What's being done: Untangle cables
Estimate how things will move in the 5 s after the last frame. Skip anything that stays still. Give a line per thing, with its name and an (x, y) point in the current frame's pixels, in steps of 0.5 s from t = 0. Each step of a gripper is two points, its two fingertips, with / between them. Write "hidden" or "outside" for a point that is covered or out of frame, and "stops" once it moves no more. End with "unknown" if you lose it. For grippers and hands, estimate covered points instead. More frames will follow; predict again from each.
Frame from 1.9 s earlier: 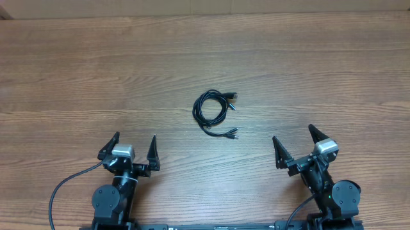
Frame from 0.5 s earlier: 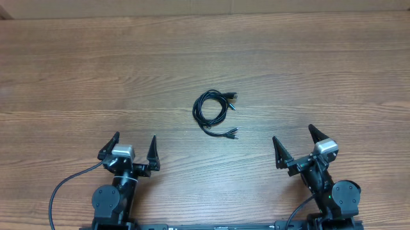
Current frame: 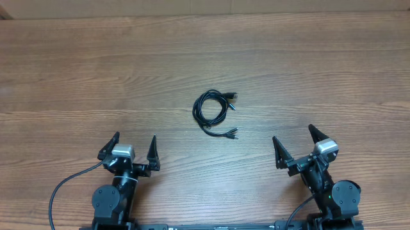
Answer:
black coiled cable bundle: (213, 112) (213, 112) (213, 112) (213, 112) (213, 112) (213, 112) (213, 112) (213, 112) (216, 116) (221, 121) (224, 125)
robot's left gripper: (120, 134)/(154, 137) (118, 134)/(152, 137) (117, 135)/(151, 136) (117, 139)/(150, 140) (120, 129)/(154, 129) (132, 117)/(163, 117) (157, 97)/(184, 98) (187, 107)/(207, 106) (188, 111)/(209, 109) (198, 114)/(198, 114) (210, 115)/(210, 115)
robot's right gripper: (277, 137)/(308, 126) (279, 136)/(312, 126) (280, 135)/(312, 126) (287, 134)/(318, 131) (286, 126)/(318, 127) (281, 115)/(311, 117) (279, 112)/(310, 113) (279, 112)/(310, 113) (279, 113)/(310, 113) (279, 113)/(310, 114) (271, 113)/(299, 113)

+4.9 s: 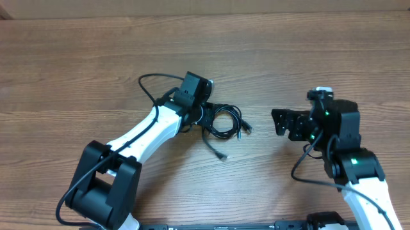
black coiled cable bundle: (224, 125) (225, 126) (227, 126) (228, 126) (228, 125) (232, 123) (248, 110) (265, 96) (263, 107) stops
robot's left gripper: (209, 114)/(209, 114) (213, 114)/(213, 114) (218, 112)/(218, 112) (222, 112)/(222, 112) (222, 112)/(222, 112) (222, 112)/(223, 112) (215, 112)/(215, 112) (196, 101)/(196, 101) (206, 99)/(216, 100) (226, 89)/(246, 93) (232, 78)/(259, 82)
robot's right gripper: (275, 112)/(303, 113) (252, 109)/(276, 102) (238, 114)/(256, 107) (237, 114)/(254, 108) (239, 116)/(249, 112) (240, 116)/(247, 114) (251, 113)/(251, 113) (282, 109)/(282, 109) (256, 134)/(273, 137) (295, 96)/(313, 104) (318, 82)/(343, 96)

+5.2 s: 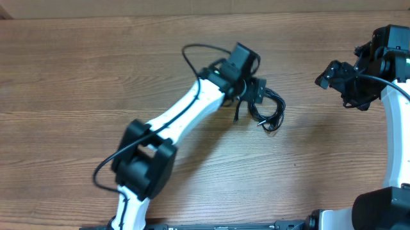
black coiled cable bundle: (265, 109) (265, 109) (246, 114) (232, 98) (230, 99) (231, 95) (227, 80) (229, 82) (230, 85) stops
robot's left gripper: (238, 88)/(263, 92) (247, 110)/(260, 112) (233, 114)/(234, 114) (220, 90)/(220, 90) (218, 91)/(218, 91) (219, 86)/(219, 86) (213, 71)/(213, 71) (211, 77)/(211, 77) (217, 75)/(217, 75) stops
robot's right gripper: (318, 83)/(343, 97) (318, 84)/(342, 98) (308, 85)/(334, 98) (258, 91)/(280, 93) (250, 95)/(270, 98) (257, 90)/(277, 99) (261, 104)/(288, 111) (238, 83)/(262, 85) (244, 86)/(256, 85) (244, 84)/(250, 84) (245, 86)/(248, 87)

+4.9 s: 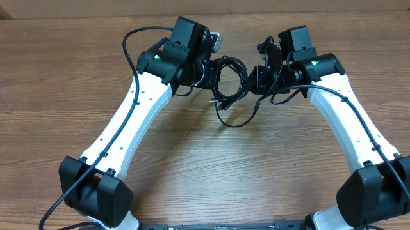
black coiled cable bundle: (231, 86) (228, 90) (223, 98) (214, 110) (205, 122) (203, 125) (203, 125) (203, 125) (200, 127) (197, 130) (194, 132)
robot's left gripper: (218, 77)/(218, 77) (217, 81)/(218, 81) (208, 92)/(208, 92) (198, 104)/(198, 104) (188, 117)/(188, 117) (185, 117)/(185, 117) (185, 117)/(185, 117) (184, 119)/(184, 119) (183, 126)/(183, 126) (174, 127)/(186, 128) (164, 116)/(186, 116)
robot's right gripper: (245, 86)/(247, 86) (241, 90)/(242, 90) (240, 93)/(240, 93) (234, 96)/(242, 95) (216, 104)/(229, 101) (209, 111)/(223, 109) (205, 122)/(218, 121) (212, 124)/(216, 124) (228, 121)/(228, 121) (234, 107)/(245, 109) (219, 110)/(231, 110)

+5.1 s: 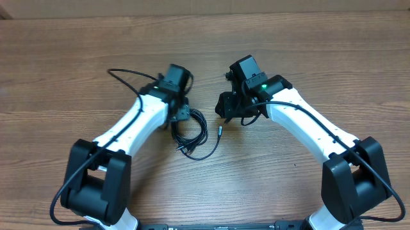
black coiled cable bundle: (193, 133) (193, 133) (197, 133) (203, 135) (202, 135) stops
robot's left gripper: (160, 114)/(181, 112) (174, 117)/(189, 118) (186, 119)/(186, 120) (192, 121)/(193, 121) (192, 121)/(193, 121) (192, 122)/(192, 122) stops
robot's right gripper: (218, 111)/(231, 110) (218, 111)/(230, 111) (216, 114)/(229, 113) (209, 129)/(217, 127) (211, 135)/(219, 134) (215, 136)/(215, 136) (206, 116)/(206, 116) (213, 121)/(213, 121) (228, 123)/(228, 123) (228, 125)/(228, 125) (212, 127)/(225, 124)

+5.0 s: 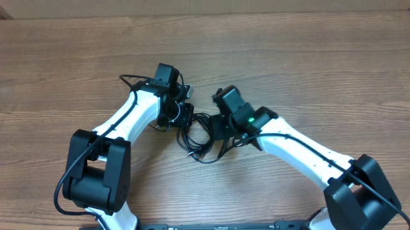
black coiled cable bundle: (200, 137) (200, 137) (200, 137) (200, 137) (201, 137) (202, 138) (202, 138) (202, 138) (202, 138) (209, 136) (210, 132)
robot's right gripper: (212, 127)/(225, 124) (203, 134)/(212, 131) (204, 133)/(212, 130) (210, 133)/(210, 133) (217, 134)/(217, 134) (252, 116)/(252, 116) (232, 120)/(244, 122) (213, 134)/(225, 132) (212, 134)/(222, 132) (226, 137)/(226, 137) (257, 121)/(257, 121)

